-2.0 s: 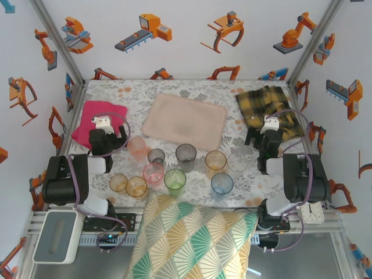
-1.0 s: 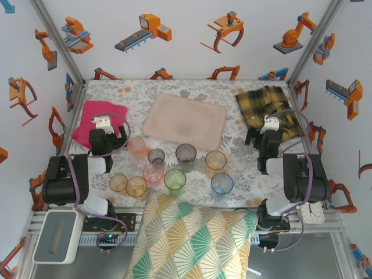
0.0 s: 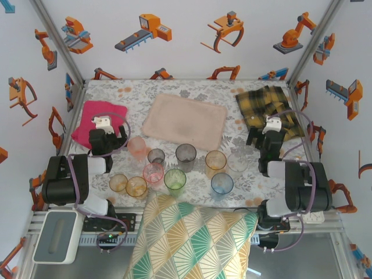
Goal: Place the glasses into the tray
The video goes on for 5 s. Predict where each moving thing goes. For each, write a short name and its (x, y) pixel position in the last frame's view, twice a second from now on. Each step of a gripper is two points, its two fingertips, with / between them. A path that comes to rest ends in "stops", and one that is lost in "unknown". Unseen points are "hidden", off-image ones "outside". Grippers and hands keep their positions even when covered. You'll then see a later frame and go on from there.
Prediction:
tall clear glass: (237, 166) (237, 166) (237, 166) (237, 166) (237, 166) (237, 166) (237, 166) (239, 166) (239, 164) (241, 158) (243, 151)
robot's left gripper: (104, 131)/(123, 129) (100, 124)/(119, 121) (91, 112)/(113, 110) (99, 110)/(121, 112) (104, 116)/(125, 120) (104, 116)/(126, 121) (106, 117)/(127, 121) (107, 121)/(128, 124) stops
robot's right gripper: (255, 128)/(275, 131) (267, 118)/(288, 125) (272, 120)/(290, 130) (258, 143)/(276, 151) (250, 158)/(265, 163) (248, 153)/(261, 157) (249, 152)/(259, 155) (250, 152)/(258, 154) (252, 152)/(255, 153) (254, 152)/(254, 152) (257, 146)/(257, 146)

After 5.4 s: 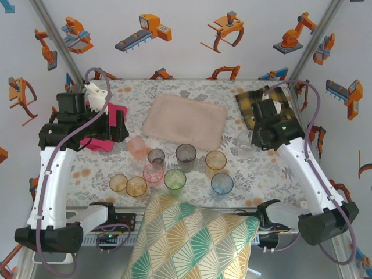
tall clear glass: (245, 145) (237, 119) (221, 106) (221, 103) stops
robot's left gripper: (104, 118)/(126, 122) (104, 118)/(126, 122) (105, 116)/(126, 120) (105, 117)/(126, 121) (105, 117)/(126, 121) (105, 118)/(127, 122) (103, 118)/(125, 122) (103, 120)/(125, 125) (106, 125)/(127, 131) (107, 123)/(128, 128) (103, 123)/(124, 126)
robot's right gripper: (261, 133)/(261, 133) (251, 107)/(251, 107) (232, 93)/(232, 93) (233, 89)/(233, 89) (232, 92)/(232, 92) (230, 92)/(234, 93) (231, 86)/(238, 87) (241, 110)/(249, 111) (225, 142)/(233, 142) (223, 150)/(232, 150) (222, 152)/(228, 151)

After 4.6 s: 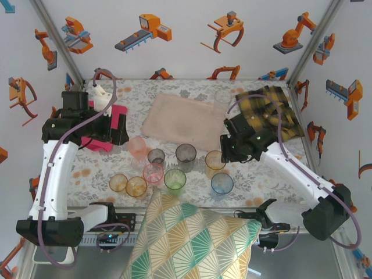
tall amber glass: (215, 164) (215, 164) (216, 163) (217, 162) (219, 153) (222, 138) (221, 123) (218, 119) stops
robot's left gripper: (106, 122)/(127, 127) (102, 123)/(123, 126) (102, 123)/(123, 126) (102, 123)/(123, 126) (101, 123)/(122, 126) (101, 123)/(122, 126) (99, 123)/(121, 126) stops
robot's right gripper: (222, 151)/(231, 150) (222, 151)/(227, 151) (225, 151)/(225, 151) (226, 150)/(226, 150) (230, 141)/(230, 141) (233, 124)/(233, 124) (233, 110)/(233, 110) (228, 107)/(228, 107) (228, 110)/(228, 110) (227, 110)/(229, 110) (225, 107)/(231, 107)

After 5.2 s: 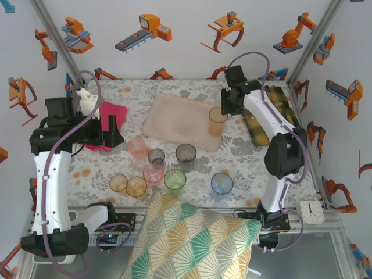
tall blue glass: (221, 186) (221, 186) (221, 186) (221, 186) (221, 186) (221, 186) (221, 184) (221, 181) (221, 175) (220, 157) (218, 142)
robot's right gripper: (225, 106)/(232, 106) (232, 118)/(240, 118) (229, 150)/(238, 150) (228, 159)/(237, 159) (228, 165)/(237, 165) (226, 168)/(235, 168) (228, 169)/(234, 168) (231, 168)/(232, 168) (232, 165)/(232, 165) (230, 144)/(230, 144) (229, 128)/(229, 128)

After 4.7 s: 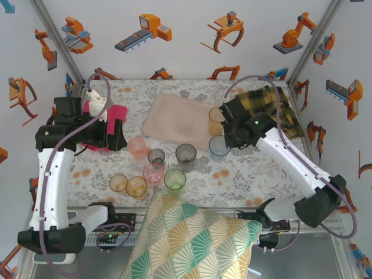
tall blue glass: (219, 149) (217, 137) (215, 136) stops
robot's left gripper: (104, 128)/(125, 133) (104, 128)/(124, 133) (104, 128)/(124, 133) (104, 129)/(125, 134) (104, 129)/(125, 134) (104, 129)/(125, 134) (109, 126)/(129, 133) (131, 107)/(149, 119) (173, 119)/(186, 134) (179, 127)/(190, 139) (183, 133)/(191, 142)
robot's right gripper: (230, 135)/(230, 135) (228, 125)/(228, 125) (223, 122)/(223, 122) (222, 123)/(222, 123) (221, 123)/(222, 123) (218, 124)/(224, 123) (217, 122)/(225, 121) (223, 117)/(231, 117) (235, 128)/(243, 129) (239, 136)/(248, 137) (238, 135)/(247, 137)

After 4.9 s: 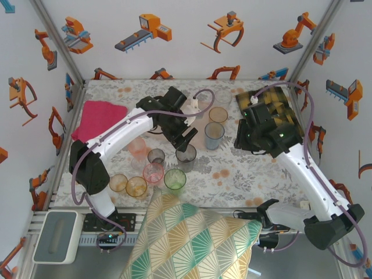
tall dark grey glass: (186, 158) (186, 158) (186, 158) (186, 157) (186, 152) (185, 145) (187, 130) (192, 114) (193, 110) (194, 112) (195, 119)
robot's left gripper: (182, 132)/(191, 142) (184, 134)/(190, 142) (186, 138)/(191, 144) (187, 138)/(189, 141) (187, 138)/(188, 139) (186, 131)/(187, 133) (186, 110)/(187, 111) (191, 95)/(192, 96) (192, 94)/(193, 95) (192, 95)/(193, 96) (193, 103)/(194, 103)
robot's right gripper: (238, 135)/(247, 136) (238, 136)/(247, 138) (238, 137)/(246, 139) (239, 139)/(247, 140) (239, 140)/(247, 141) (240, 139)/(248, 141) (240, 140)/(248, 142) (242, 141)/(250, 142) (244, 141)/(252, 143) stops

